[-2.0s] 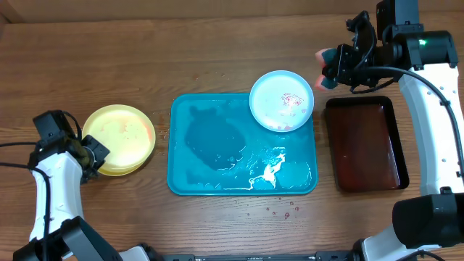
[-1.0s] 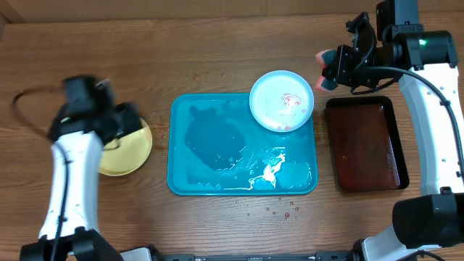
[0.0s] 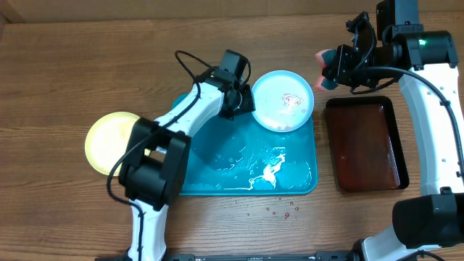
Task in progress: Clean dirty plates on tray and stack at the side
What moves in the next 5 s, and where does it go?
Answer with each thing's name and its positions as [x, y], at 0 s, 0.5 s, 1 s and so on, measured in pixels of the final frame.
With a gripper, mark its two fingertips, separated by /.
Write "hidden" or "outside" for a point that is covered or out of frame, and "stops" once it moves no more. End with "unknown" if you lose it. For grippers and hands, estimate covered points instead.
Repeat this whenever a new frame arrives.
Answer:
light blue plate: [281, 101] [267, 113] [252, 124] [237, 136] stops
pink and green sponge: [326, 70] [304, 87] [282, 104] [260, 120] [247, 126] [235, 138] [236, 140] [243, 123] [250, 122] [245, 132] [243, 141]
left gripper: [254, 100]/[253, 107] [242, 107]/[239, 113] [229, 114]/[226, 120] [217, 120]/[212, 126] [216, 120]/[212, 126] [215, 120]/[211, 126] [213, 119]/[208, 125] stops
right gripper: [323, 75]/[325, 67] [304, 90]/[302, 84] [284, 105]/[279, 102] [265, 120]/[256, 119] [252, 126]/[243, 125] [240, 138]/[231, 136] [240, 140]/[232, 137] [247, 123]/[239, 121] [254, 122]/[246, 120] [249, 132]/[240, 130] [247, 141]/[238, 139]

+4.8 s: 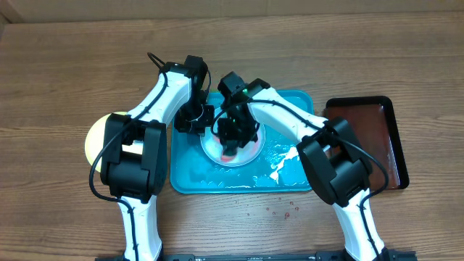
light blue plate: [233, 136] [235, 134] [226, 121] [218, 114] [218, 104] [220, 112] [184, 114] [129, 130] [116, 138] [118, 144] [118, 144]
pink and green sponge: [230, 149] [262, 130] [319, 74] [358, 68] [368, 67] [368, 69] [368, 71] [368, 72] [367, 74] [368, 79] [371, 94]
left gripper: [212, 117]/[207, 123] [213, 117]/[209, 123] [207, 106]/[204, 111] [198, 112]/[200, 118] [201, 106]/[199, 115] [199, 115]/[201, 121] [170, 102]/[166, 108] [106, 136]/[102, 142] [94, 149]/[90, 155] [98, 147]/[97, 155] [126, 120]/[131, 135]
right gripper: [234, 149]/[225, 146] [266, 130]/[257, 128] [317, 79]/[319, 70] [354, 74]/[358, 65] [364, 73]/[368, 65] [364, 75]/[368, 66] [364, 77]/[368, 68] [364, 78]/[368, 69] [364, 80]/[368, 71] [364, 84]/[368, 76] [365, 98]/[370, 91]

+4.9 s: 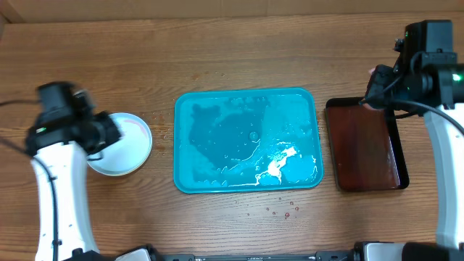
pink and green sponge: [373, 88] [361, 117] [354, 134] [351, 140] stops
left gripper: [112, 122]/[118, 136] [180, 110]/[181, 130] [207, 107]/[206, 128] stops
right gripper: [368, 94]/[372, 85] [356, 118]/[364, 116] [349, 132]/[359, 134] [351, 139]/[360, 135] [374, 139]/[375, 111] [385, 141]/[384, 103] [384, 123]/[405, 99] [362, 112]/[411, 108] [332, 144]/[373, 137] [325, 150]/[365, 142] [324, 151]/[363, 143]

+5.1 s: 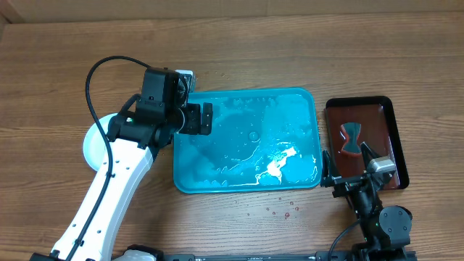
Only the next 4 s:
left gripper: [208, 108]/[207, 130] [145, 98]/[179, 95] [120, 138]/[168, 145] [126, 149]/[170, 154] [125, 150]/[169, 153] stops

